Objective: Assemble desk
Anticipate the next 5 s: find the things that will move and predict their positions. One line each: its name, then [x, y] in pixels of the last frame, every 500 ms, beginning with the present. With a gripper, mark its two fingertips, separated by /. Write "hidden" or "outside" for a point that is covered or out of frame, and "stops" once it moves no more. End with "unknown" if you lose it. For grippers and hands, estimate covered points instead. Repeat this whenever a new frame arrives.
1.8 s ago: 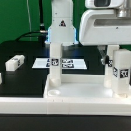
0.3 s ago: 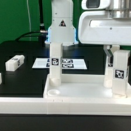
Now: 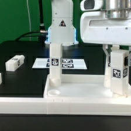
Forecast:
white desk leg: [120, 74] [120, 74] [121, 74] [121, 74] [121, 74] [121, 74] [121, 74] [121, 74] [121, 74] [121, 74] [123, 74]
gripper: [115, 63]/[126, 65] [117, 63]/[124, 66] [119, 63]/[124, 66] [116, 61]/[128, 68] [111, 61]/outside [106, 62]/outside [104, 64]/outside [111, 64]/outside [115, 64]/[128, 64] [116, 63]/[129, 65] [121, 63]/[129, 66]

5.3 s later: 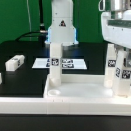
gripper: [122, 63]/[128, 66] [123, 63]/[127, 66] [118, 62]/outside [113, 65]/outside [110, 64]/outside [114, 65]/outside [118, 65]/[130, 66] [118, 64]/[130, 67] [120, 64]/[128, 67] [122, 64]/[128, 68] [117, 62]/outside

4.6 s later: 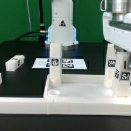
gripper: [121, 64]/[129, 69] [116, 63]/outside [111, 64]/outside [109, 66]/outside [110, 65]/outside [117, 66]/[129, 67] [115, 66]/[128, 67] [116, 66]/[126, 69] [119, 65]/[125, 69] [114, 63]/outside [112, 64]/outside

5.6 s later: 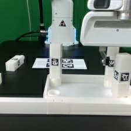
gripper: [110, 65]/outside [111, 67]/outside [118, 67]/[130, 67] [116, 67]/[129, 68] [115, 66]/[126, 68] [116, 65]/[124, 68] [113, 65]/[126, 71] [107, 66]/outside [106, 67]/outside [108, 67]/outside [115, 68]/[128, 68]

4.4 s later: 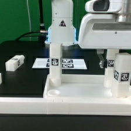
white desk leg: [122, 77] [121, 77] [116, 77] [109, 76] [109, 74] [108, 73] [106, 72] stops
white desk top: [87, 90] [86, 90] [82, 88] [78, 86] [78, 86] [76, 85] [74, 85] stops
white desk leg: [56, 64] [55, 64] [56, 61] [57, 59] [54, 60] [51, 60] stops
white desk leg: [111, 65] [111, 65] [110, 66] [110, 65] [107, 64] [103, 63] [102, 62] stops
gripper: [107, 67]/outside [115, 68]/[128, 68] [114, 68]/[127, 69] [101, 66]/[113, 69] [95, 65]/[118, 71] [85, 41]/[109, 44] [71, 38]/[96, 39] [39, 49]/[60, 51] [21, 53]/[42, 55] outside/[15, 54] outside/[11, 55]

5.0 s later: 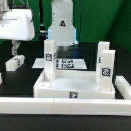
white desk leg: [15, 63] [15, 63] [15, 63] [15, 63] [15, 63] [15, 63] [15, 63] [16, 63] [16, 55] [17, 52] [19, 48]
gripper: outside/[11, 55] outside/[16, 57] [3, 58]/[19, 58] outside/[16, 61] [0, 62]/[17, 62] [5, 64]/[21, 64] [6, 65]/[20, 65] [9, 64]/[17, 64] [8, 52]/[16, 51] [7, 53]/[15, 53] [11, 46]/[19, 46]

